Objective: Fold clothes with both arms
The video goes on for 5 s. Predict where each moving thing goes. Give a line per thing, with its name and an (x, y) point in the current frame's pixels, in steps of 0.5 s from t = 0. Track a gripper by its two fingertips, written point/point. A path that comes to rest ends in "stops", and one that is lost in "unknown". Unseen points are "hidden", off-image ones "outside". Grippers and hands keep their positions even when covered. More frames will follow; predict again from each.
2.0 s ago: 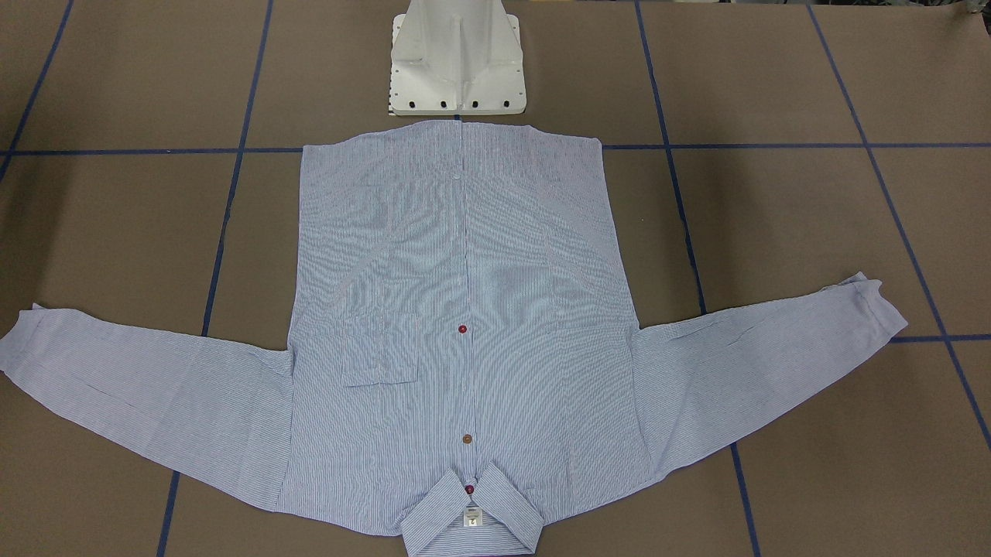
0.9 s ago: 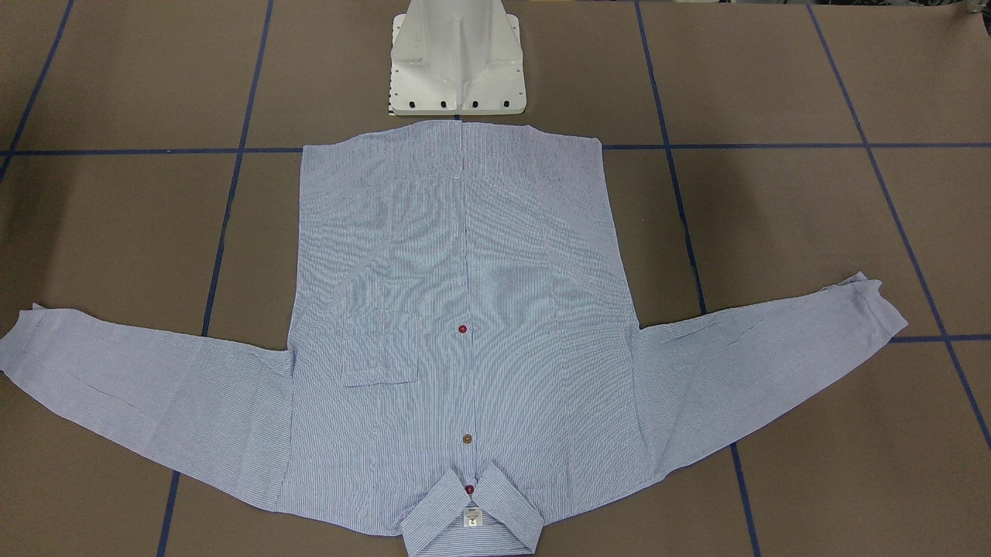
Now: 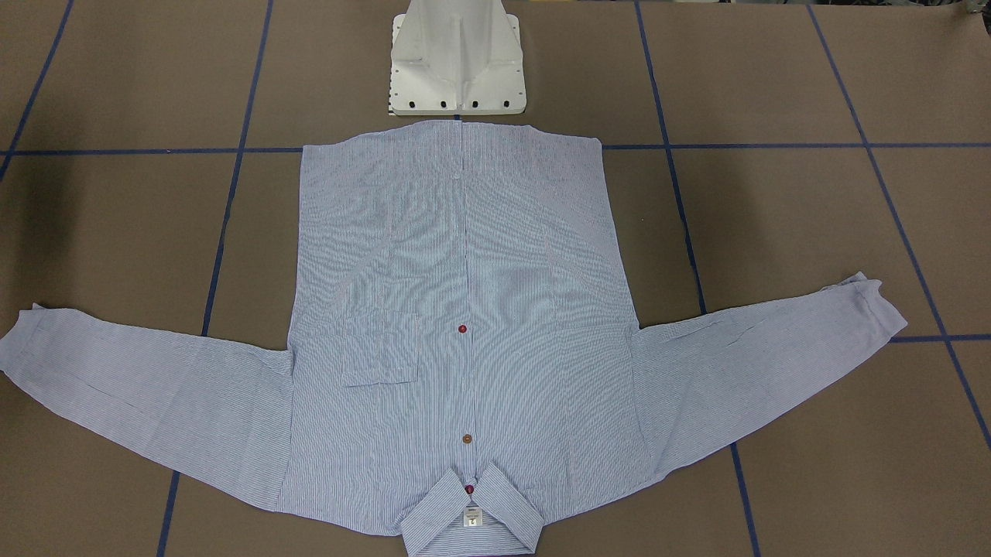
robot's right gripper: outside outside (24, 303)/outside (48, 305)/outside (55, 311)/outside (57, 311)/outside (57, 311)/(6, 319) (53, 312)/(17, 318) (48, 316)/(32, 319) (51, 327)/(45, 329) (53, 341)/(46, 343)

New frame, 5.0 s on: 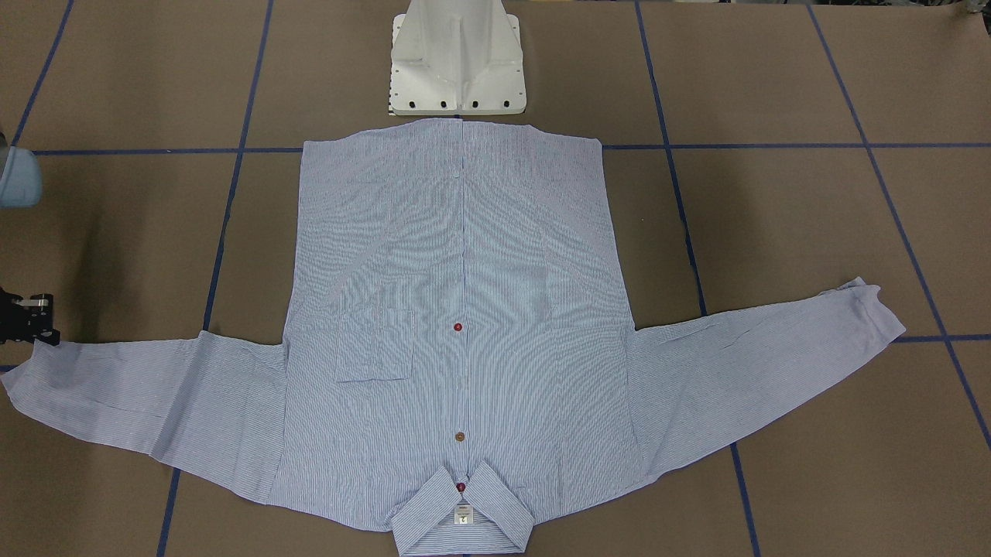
light blue striped shirt: (460, 337) (467, 337) (476, 337) (489, 336) (499, 336) stops
robot's right gripper: (53, 341)/(46, 343) (66, 334)/(59, 337) (177, 321)/(170, 324) (290, 334)/(283, 337) (345, 352)/(338, 355) (402, 370)/(395, 373) (439, 357)/(432, 360) (464, 336)/(458, 339) (489, 349)/(483, 352) (532, 342)/(520, 348) (564, 321)/(516, 344)

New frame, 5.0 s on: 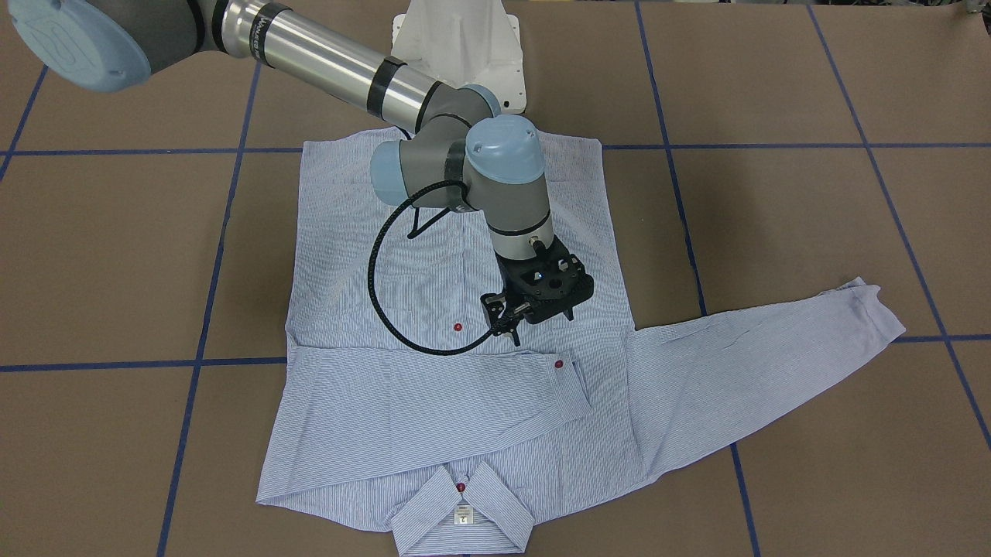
robot's left gripper: outside outside outside/(948, 284) (925, 272)/(886, 282) (884, 277)/(850, 290) (882, 283)/(851, 296) (880, 290)/(856, 300) (868, 297)/(863, 299) (855, 295)/(854, 296) (840, 295)/(839, 295) (803, 321)/(802, 321)
robot's right gripper: (564, 321)/(516, 344) (549, 328)/(492, 351) (478, 307)/(413, 322) (382, 271)/(312, 283) (320, 264)/(246, 278) (311, 265)/(236, 280) (310, 266)/(236, 281) (308, 267)/(234, 282) (301, 270)/(227, 284) (285, 276)/(209, 289) (263, 284)/(186, 295)

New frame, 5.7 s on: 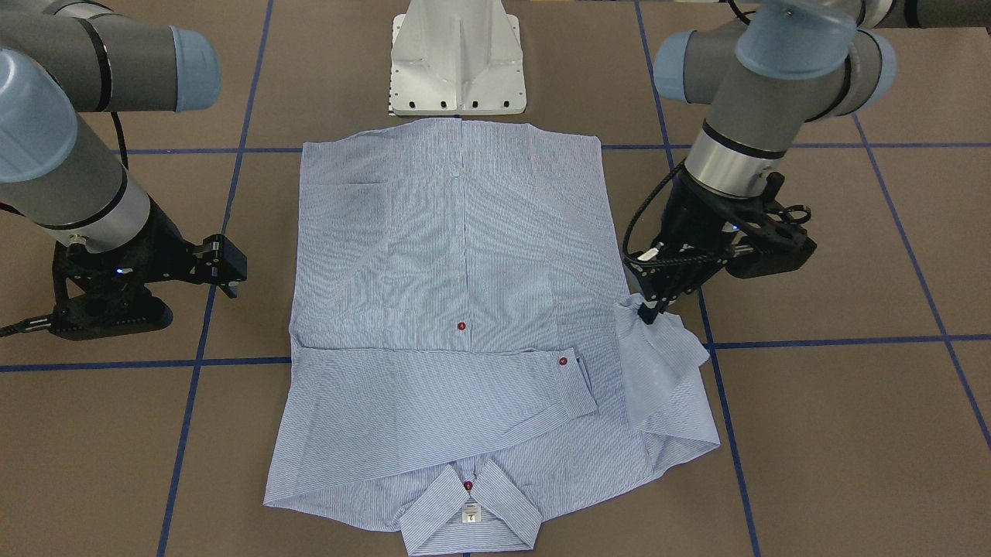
robot's left gripper: (651, 321)/(650, 322) (570, 297)/(568, 297) (523, 277)/(522, 277) (497, 295)/(496, 295) (444, 295)/(442, 295) (410, 276)/(409, 276) (404, 279)/(397, 278) (391, 244)/(337, 220) (419, 240)/(363, 216) (498, 225)/(438, 205) (566, 215)/(505, 196)
robot's right gripper: (230, 291)/(152, 301) (216, 293)/(137, 303) (208, 293)/(130, 303) (205, 294)/(127, 303) (204, 295)/(126, 304) (202, 295)/(124, 304) (201, 296)/(123, 303) (201, 296)/(123, 303) (202, 275)/(132, 283) (245, 219)/(184, 225) (308, 184)/(253, 187)

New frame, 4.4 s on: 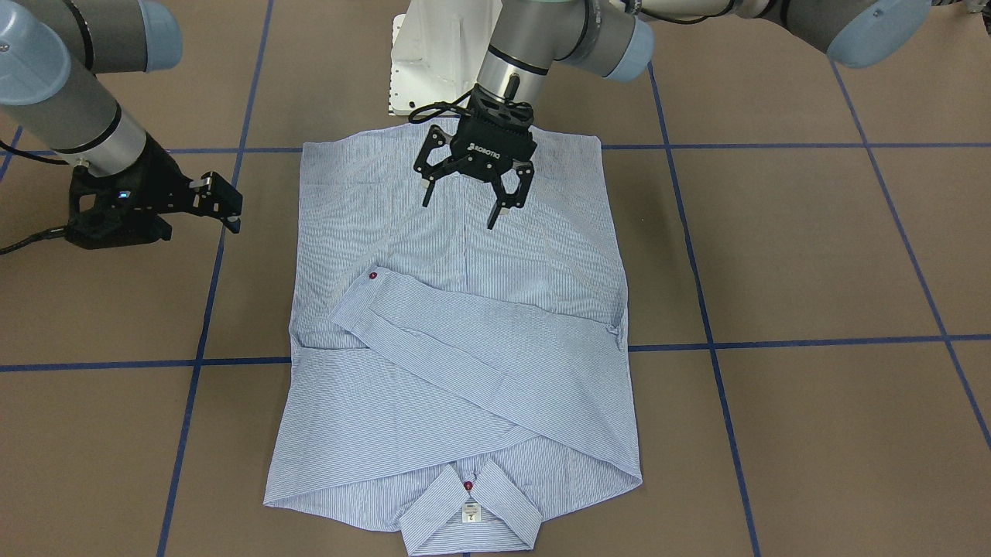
robot's left gripper: (486, 228)/(427, 207) (557, 216)/(496, 198) (583, 210)/(521, 192) (584, 209)/(522, 191) (587, 207)/(525, 189) (587, 207)/(525, 189) (588, 207)/(526, 189) (597, 209)/(536, 194) (635, 217)/(576, 209) (682, 226)/(628, 222) (677, 200)/(628, 199)
robot's right gripper: (237, 227)/(174, 233) (299, 189)/(243, 192) (329, 164)/(279, 167) (332, 146)/(284, 148) (330, 142)/(292, 143) (324, 146)/(294, 147) (310, 147)/(309, 147) (312, 142)/(311, 142) (312, 137)/(311, 137) (312, 138)/(311, 138) (320, 131)/(319, 131)

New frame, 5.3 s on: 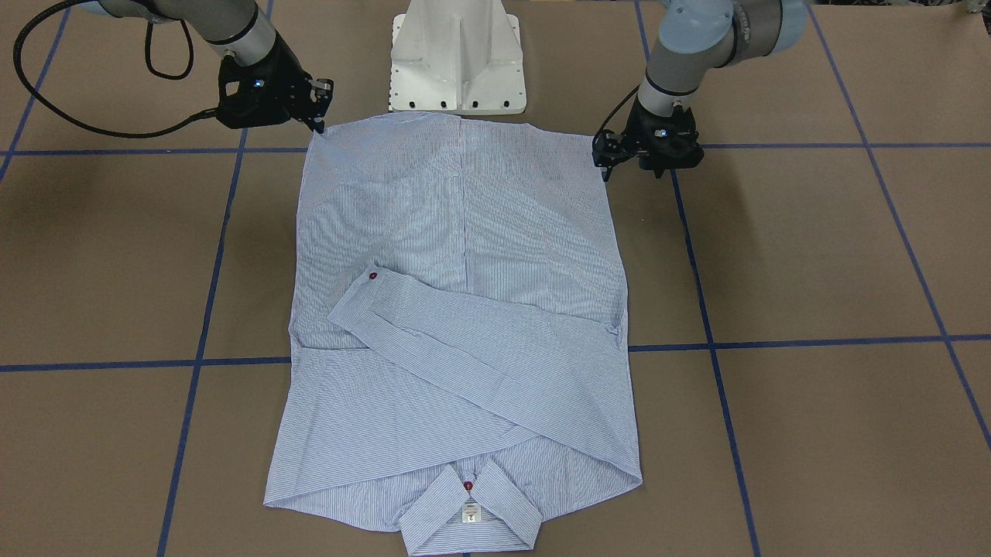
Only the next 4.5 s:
robot's left gripper: (653, 178)/(605, 180) (614, 142)/(572, 148) (603, 135)/(570, 142) (605, 140)/(576, 147) (602, 142)/(578, 147) (600, 143)/(581, 147) (601, 144)/(582, 148) (599, 145)/(584, 149) (592, 147)/(592, 147) (600, 145)/(599, 145)

